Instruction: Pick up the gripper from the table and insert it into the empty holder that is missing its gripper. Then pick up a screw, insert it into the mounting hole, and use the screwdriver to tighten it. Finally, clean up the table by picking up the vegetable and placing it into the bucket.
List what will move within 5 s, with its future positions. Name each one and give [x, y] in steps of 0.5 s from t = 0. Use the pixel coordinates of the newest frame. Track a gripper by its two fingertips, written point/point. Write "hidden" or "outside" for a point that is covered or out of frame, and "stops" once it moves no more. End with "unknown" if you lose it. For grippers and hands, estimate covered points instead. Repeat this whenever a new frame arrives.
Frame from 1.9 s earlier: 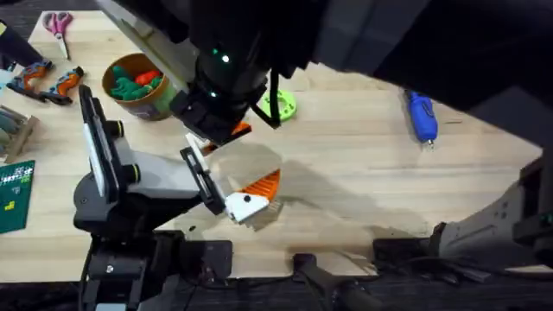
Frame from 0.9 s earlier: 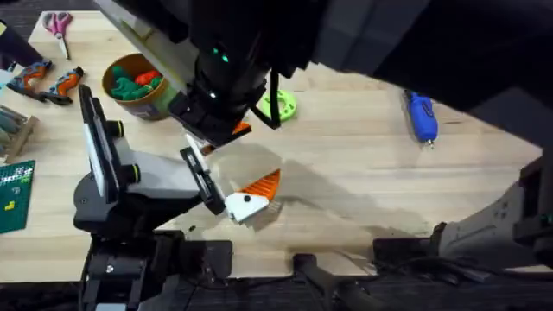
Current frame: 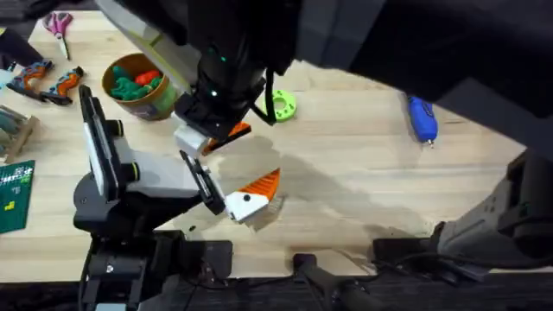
small black screw: hidden [209, 133] [209, 133] [217, 147] [221, 155] stops
left gripper: [251, 128]/[280, 168] [251, 128]/[280, 168] [251, 128]/[280, 168] [259, 141]/[270, 155] [264, 146]/[265, 149] stops
right gripper: [194, 145]/[229, 117] [199, 111]/[249, 73] [199, 111]/[249, 73] [199, 111]/[249, 73] [246, 102]/[302, 66] [317, 99]/[373, 79] [387, 96]/[443, 92] [416, 89]/[466, 88] [407, 89]/[452, 85] [395, 97]/[439, 92] [398, 97]/[430, 93]

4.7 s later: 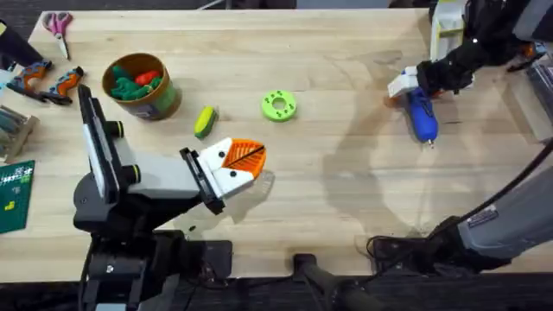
blue electric screwdriver: [419, 107] [419, 107] [419, 113] [430, 90] [436, 69] [442, 73] [365, 30] [293, 54] [238, 60] [205, 54] [197, 64]
right gripper: [390, 101]/[435, 95] [404, 94]/[427, 92] [404, 99]/[432, 98] [414, 71]/[444, 72] [423, 44]/[453, 41] [434, 41]/[462, 29] [366, 0]/[389, 0] [273, 19]/[289, 0] [209, 39]/[235, 3] [175, 33]/[205, 1] [164, 47]/[196, 6]

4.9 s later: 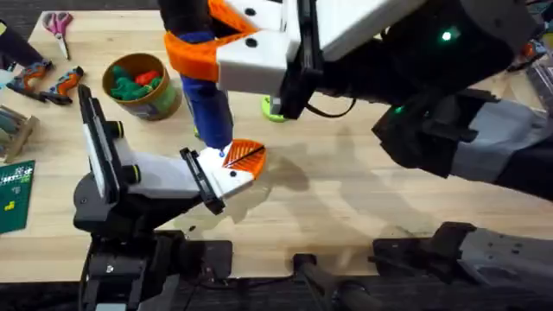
blue electric screwdriver: [198, 62] [194, 69] [192, 69] [191, 68] [190, 69] [189, 69] [171, 49] [235, 34] [306, 40] [343, 56] [347, 58]
right gripper: [165, 45]/[197, 4] [160, 54]/[190, 10] [160, 59]/[186, 18] [160, 63]/[185, 20] [160, 66]/[184, 23] [160, 69]/[183, 27] [125, 30]/[153, 9] [195, 16]/[217, 2] [280, 35]/[291, 17] [323, 61]/[326, 42] [329, 72]/[332, 47]

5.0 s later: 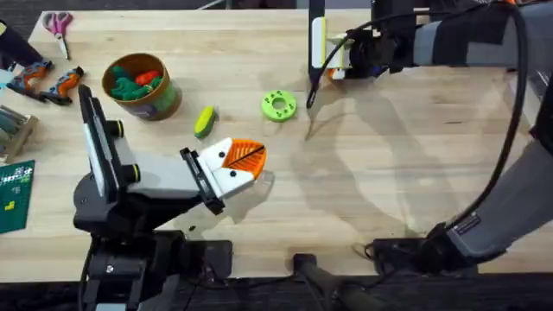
small black screw: [221, 155] [221, 155] [209, 133] [197, 130] [175, 130] hidden hidden hidden hidden hidden hidden
yellow and green toy corn: [205, 122] [205, 122] [205, 122] [205, 122] [205, 122] [205, 122] [205, 122] [205, 122] [203, 123] [202, 124] [187, 86]
left gripper: [264, 146]/[265, 149] [264, 146]/[265, 149] [251, 127]/[280, 169] [239, 120]/[273, 157] [216, 117]/[258, 142] [201, 113]/[245, 133] [186, 109]/[232, 123] [176, 107]/[220, 117] [183, 114]/[217, 123] [189, 121]/[213, 129] [177, 85]/[199, 92]
right gripper: [329, 72]/[332, 47] [327, 78]/[332, 26] [305, 63]/[339, 30] [329, 89]/[379, 73] [368, 92]/[433, 89] [390, 95]/[459, 92] [411, 97]/[485, 94] [429, 99]/[505, 97] stops

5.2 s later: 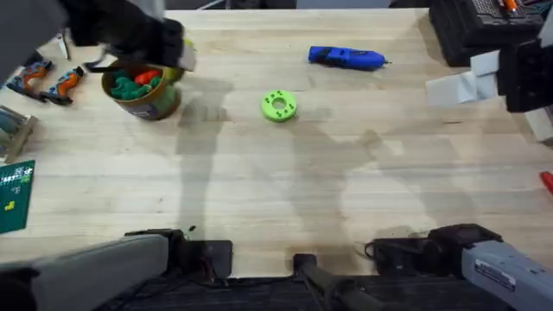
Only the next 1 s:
yellow and green toy corn: [178, 60] [134, 63] [143, 78]
left gripper: [168, 60]/[191, 67] [121, 64]/[147, 67] [112, 66]/[166, 67]

